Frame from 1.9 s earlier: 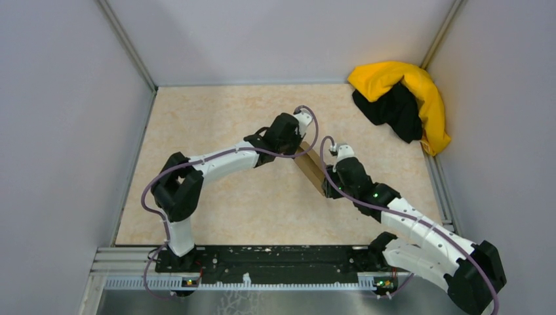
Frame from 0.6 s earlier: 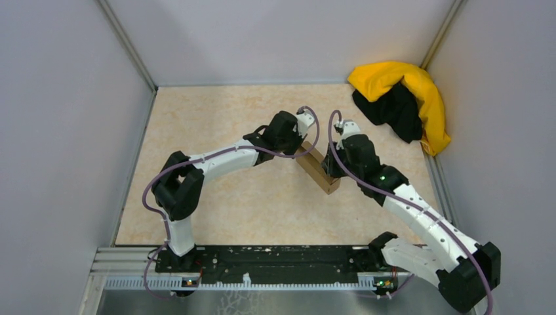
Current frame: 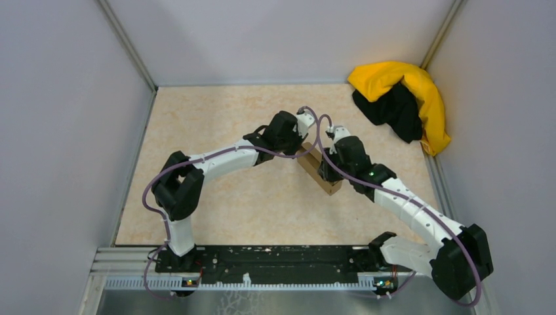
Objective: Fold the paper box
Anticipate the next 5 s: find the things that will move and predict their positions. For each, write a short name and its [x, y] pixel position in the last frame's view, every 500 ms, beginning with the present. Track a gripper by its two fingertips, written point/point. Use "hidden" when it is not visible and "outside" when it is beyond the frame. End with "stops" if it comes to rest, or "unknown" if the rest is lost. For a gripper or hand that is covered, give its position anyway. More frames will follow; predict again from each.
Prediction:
brown cardboard box: [320, 169] [321, 169] [322, 170] [324, 171] [326, 172] [328, 173] [330, 176] [329, 175] [327, 173] [324, 171] [318, 166]
robot's left gripper: [298, 146]/[300, 148] [299, 146]/[300, 148] [297, 147]/[303, 152] [297, 149]/[303, 154] [298, 149]/[304, 155] [298, 149]/[306, 157] [293, 154]/[307, 168] [286, 156]/[297, 165] [309, 143]/[311, 144] [300, 150]/[301, 150] [296, 149]/[296, 149]
robot's right gripper: [319, 170]/[322, 170] [323, 162]/[326, 162] [321, 174]/[322, 174] [322, 164]/[323, 164] [325, 158]/[327, 158] [326, 164]/[328, 164] [325, 168]/[327, 168] [324, 169]/[326, 169] [320, 166]/[322, 166] [317, 165]/[319, 165] [311, 161]/[312, 161]

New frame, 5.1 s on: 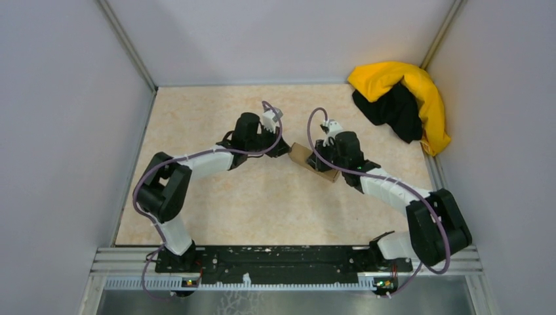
brown cardboard box: [314, 163] [316, 149] [316, 149] [316, 149] [318, 154] [321, 162] [312, 166] [312, 166] [309, 156] [296, 161] [293, 163]
robot's left gripper: [291, 149]/[292, 149] [287, 150]/[288, 150] [301, 107]/[310, 110] [305, 125]/[311, 127] [304, 143]/[308, 144] [304, 162]/[308, 163] [293, 158]/[299, 159] [295, 152]/[301, 153] [300, 142]/[306, 143] [286, 136]/[298, 138] [255, 144]/[262, 144]
robot's right gripper: [307, 160]/[309, 160] [302, 163]/[304, 163] [314, 159]/[332, 157] [335, 168]/[335, 168] [336, 162]/[336, 162] [330, 150]/[331, 150] [330, 165]/[330, 165] [332, 159]/[332, 159] [328, 154]/[328, 154] [307, 177]/[307, 177] [322, 165]/[322, 165]

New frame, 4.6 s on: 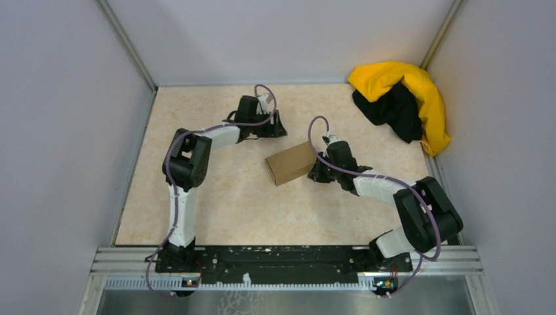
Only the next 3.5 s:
robot's left gripper: [274, 133]/[286, 133] [257, 149]/[260, 148] [263, 169]/[266, 169] [267, 157]/[270, 157] [235, 144]/[256, 143] [200, 165]/[224, 164] [193, 161]/[216, 162] [191, 149]/[214, 149]
robot's right gripper: [308, 175]/[309, 175] [330, 158]/[330, 158] [325, 155]/[326, 155] [322, 162]/[322, 162] [334, 144]/[357, 144] [361, 164]/[388, 168] [365, 160]/[391, 164] [360, 152]/[386, 155]

